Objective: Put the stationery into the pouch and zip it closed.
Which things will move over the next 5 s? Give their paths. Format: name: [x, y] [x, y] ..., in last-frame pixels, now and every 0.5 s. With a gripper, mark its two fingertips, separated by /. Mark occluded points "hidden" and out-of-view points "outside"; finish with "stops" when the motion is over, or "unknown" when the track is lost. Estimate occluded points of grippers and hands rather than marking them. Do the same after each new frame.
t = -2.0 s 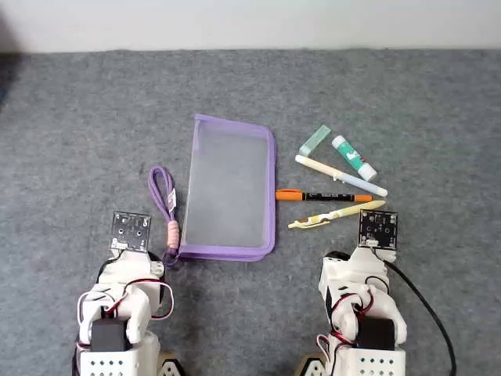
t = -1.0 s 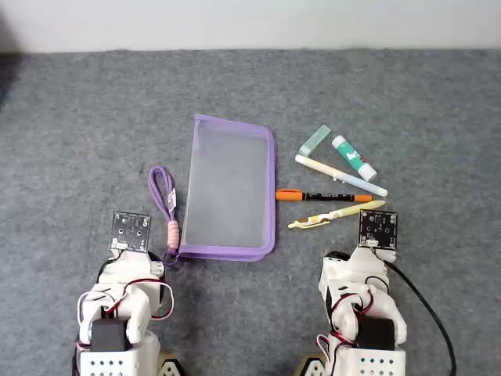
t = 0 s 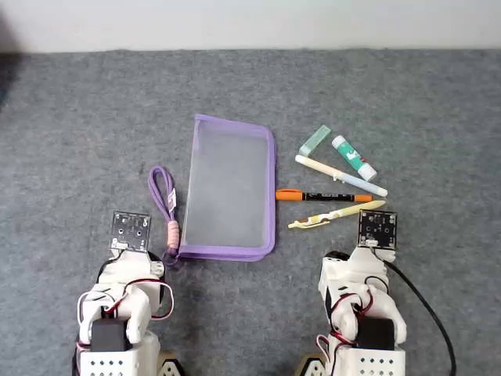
left gripper: [135, 258]/[142, 258] [113, 232]/[119, 232] [91, 207]/[96, 207] [93, 188]/[99, 189] [102, 170]/[108, 172] [143, 164]/[149, 167] [166, 179]/[171, 178] [149, 199]/[154, 199] [136, 258]/[142, 257] [149, 286]/[155, 285] [160, 282]/[166, 282]
right gripper: [333, 254]/[339, 253] [341, 242]/[347, 241] [348, 230]/[355, 229] [354, 234]/[361, 234] [360, 243]/[366, 243] [360, 243]/[366, 243] [360, 243]/[366, 243] [360, 243]/[366, 243] [360, 242]/[366, 242] [340, 244]/[347, 243] [297, 253]/[305, 252]

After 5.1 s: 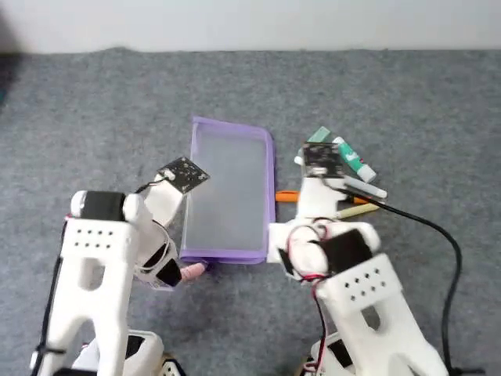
left gripper: [162, 280]/[168, 280] [141, 257]/[145, 252] [119, 248]/[121, 240] [110, 248]/[111, 240] stops
right gripper: [287, 255]/[296, 254] [253, 255]/[266, 252] [207, 260]/[227, 252] [190, 275]/[211, 260] [196, 296]/[216, 273] [198, 293]/[219, 269] [196, 281]/[219, 260] [196, 299]/[217, 272] [201, 298]/[216, 278] [205, 291]/[214, 282] [204, 277]/[212, 272]

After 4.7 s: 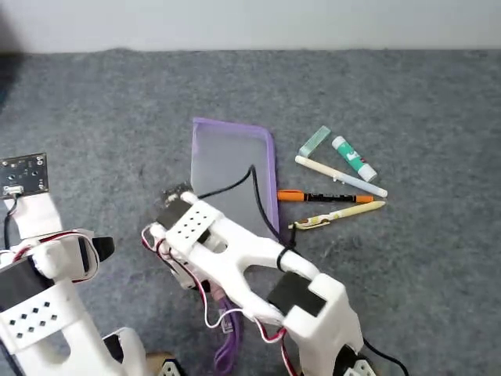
purple mesh zipper pouch: [234, 191] [239, 188] [237, 177] [238, 173] [239, 166] [241, 163] [225, 160] [218, 162] [224, 168] [233, 174] [233, 177]
left gripper: [113, 249]/[113, 241] [113, 249]/[113, 241] [148, 237]/[149, 231] [180, 224]/[179, 218] [201, 204]/[196, 199] [199, 185]/[157, 177] [171, 165]/[155, 162] [159, 166]/[154, 164] [173, 175]/[168, 173] [189, 182]/[184, 180] [186, 180]/[182, 178]
right gripper: [205, 288]/[213, 281] [203, 270]/[211, 266] [209, 230]/[217, 225] [211, 212]/[219, 207] [219, 196]/[226, 192] [224, 189]/[231, 185] [226, 188]/[233, 183] [263, 182]/[270, 179] [290, 178]/[297, 175] [305, 181]/[312, 179] [312, 192]/[325, 187]

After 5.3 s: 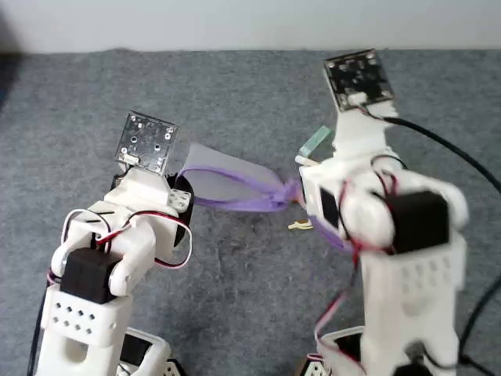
purple mesh zipper pouch: [230, 179] [218, 178] stops
orange and black marker: [326, 197] [326, 197] [326, 197] [326, 198] [327, 194] [332, 182] [345, 173] [283, 173] [237, 157] [212, 153] [222, 176]
yellow pen: [337, 215] [337, 215] [337, 215] [337, 216] [334, 221] [326, 227] [326, 227] hidden hidden [326, 227] [326, 227]
left gripper: [181, 176]/[176, 174] [164, 172]/[160, 170] stops
right gripper: [311, 197]/[333, 189] [348, 197]/[380, 190] [347, 200]/[371, 176] [316, 206]/[336, 185] [315, 198]/[327, 183] [320, 173]/[326, 168] [335, 162]/[344, 158] [275, 159]/[291, 155] [226, 143]/[245, 135] [190, 137]/[207, 128] [202, 144]/[219, 129]

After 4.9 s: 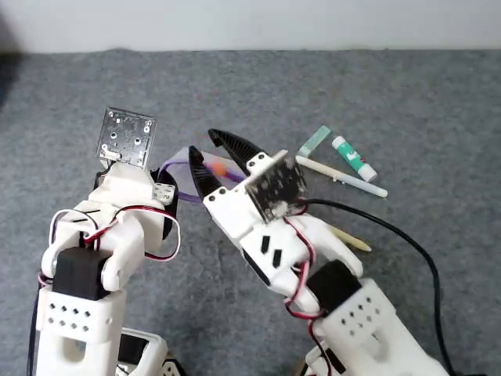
orange and black marker: [225, 177] [210, 172] [212, 172] [213, 172] [213, 171] [213, 170] [211, 170] [207, 169] [208, 168] stops
yellow pen: [326, 227] hidden hidden [326, 227] [326, 227] [328, 227] [329, 225] [330, 222] [270, 205] [216, 165] [201, 154]
right gripper: [193, 147]/[210, 132] [239, 131]/[258, 118] [283, 178]/[307, 161] [315, 217]/[342, 198] [302, 224]/[324, 206] [305, 223]/[318, 213] [310, 213]/[319, 206] [315, 201]/[323, 195] [250, 180]/[264, 172] [195, 140]/[211, 131] [178, 132]/[196, 118]

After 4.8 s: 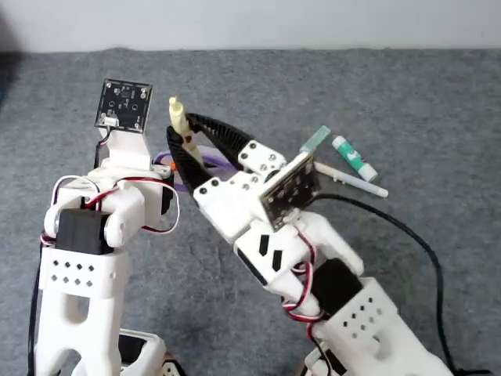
yellow pen: [195, 151] [211, 158] [228, 173] hidden hidden hidden hidden hidden hidden hidden [241, 168]
pastel gradient pen: [341, 176] [341, 176] [341, 176] [341, 176] [341, 176] [341, 176] [341, 176] [329, 192] [341, 188] [319, 185] [272, 148]
left gripper: [161, 166]/[157, 164] [161, 166]/[157, 164] [162, 166]/[157, 164] [162, 166]/[157, 164] [158, 166]/[153, 163] [153, 165]/[149, 163] [150, 165]/[146, 163] [150, 165]/[146, 163] [151, 168]/[147, 165] [161, 172]/[157, 169] [171, 162]/[167, 159]
right gripper: [171, 128]/[186, 117] [190, 138]/[210, 121] [229, 108]/[245, 99] [323, 140]/[350, 135] [333, 160]/[360, 150] [319, 173]/[343, 156] [310, 182]/[331, 162] [311, 181]/[319, 172] [327, 165]/[336, 159] [305, 160]/[320, 156] [260, 127]/[279, 122]

